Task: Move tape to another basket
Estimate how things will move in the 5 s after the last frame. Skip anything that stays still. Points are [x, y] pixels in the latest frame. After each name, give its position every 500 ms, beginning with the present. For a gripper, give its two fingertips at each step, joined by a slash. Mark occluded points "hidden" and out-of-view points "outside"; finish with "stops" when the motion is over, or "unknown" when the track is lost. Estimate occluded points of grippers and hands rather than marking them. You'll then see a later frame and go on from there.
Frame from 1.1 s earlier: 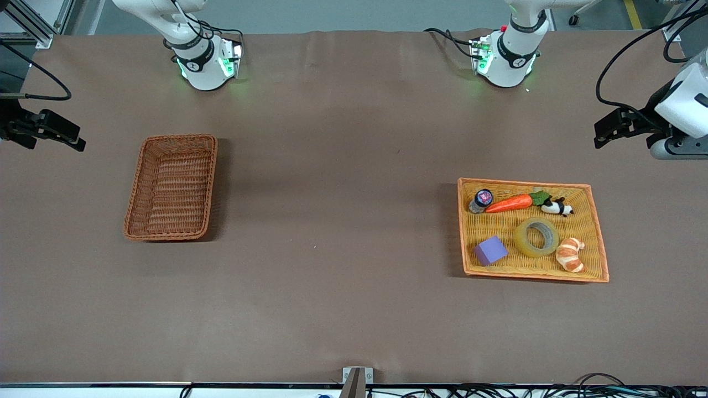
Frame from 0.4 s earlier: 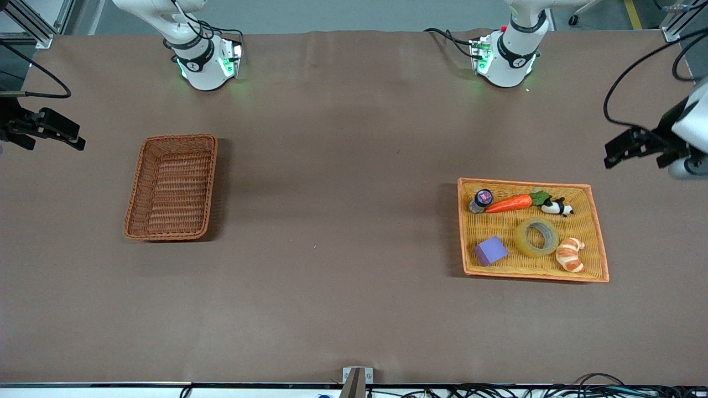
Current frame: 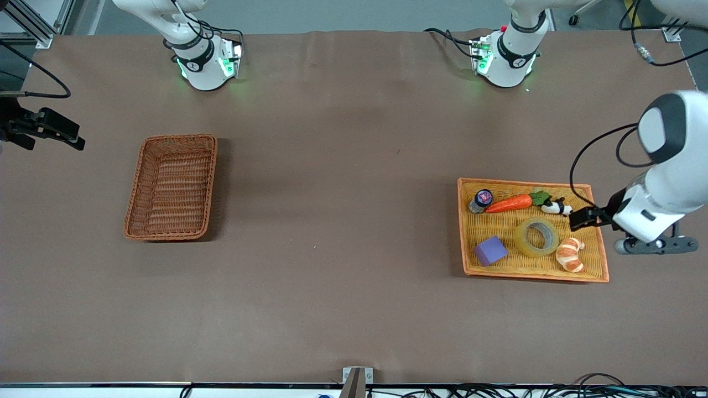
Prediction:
yellowish tape roll: [537, 237] [537, 237] [535, 236] [491, 224] [446, 211] [403, 201] [367, 202] [331, 203] [319, 203] stops
robot's left gripper: [574, 226]/[613, 225] [560, 235]/[593, 233] [545, 238]/[569, 237] [547, 240]/[554, 240] [522, 229]/[531, 229] [404, 197]/[412, 197] [349, 203]/[356, 203] [328, 202]/[335, 202] [330, 212]/[358, 208] [445, 215]/[485, 202] [568, 184]/[614, 174]
robot's right gripper: [34, 145]/[81, 146] [34, 145]/[81, 146] [34, 145]/[81, 146] [34, 145]/[80, 146] [34, 145]/[80, 146] [34, 145]/[80, 146] [34, 145]/[80, 146] [34, 145]/[80, 146] [41, 145]/[86, 145] [144, 166]/[185, 162] [264, 198]/[298, 195]

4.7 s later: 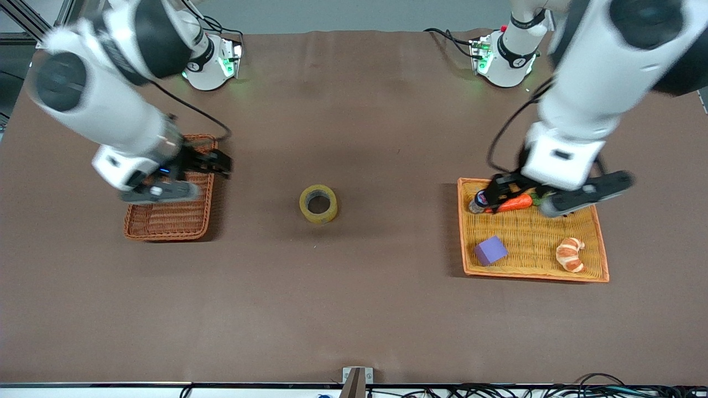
yellowish tape roll: [319, 203] [319, 203] [319, 203] [319, 203] [317, 203] [295, 200] [230, 191] [165, 182] [167, 182] [173, 183] [177, 184]
robot's left gripper: [493, 209]/[534, 195] [589, 174]/[636, 166] [594, 148]/[642, 145] [591, 144]/[640, 143] [590, 144]/[638, 143] stops
robot's right gripper: [187, 179]/[227, 175] [277, 203]/[310, 200] [283, 207]/[313, 204] [292, 208]/[319, 204] [299, 207]/[307, 207] [272, 202]/[280, 202] [150, 188]/[158, 187] [144, 187]/[150, 186] [151, 187]/[158, 185] [154, 187]/[166, 185] [116, 184]/[150, 181]

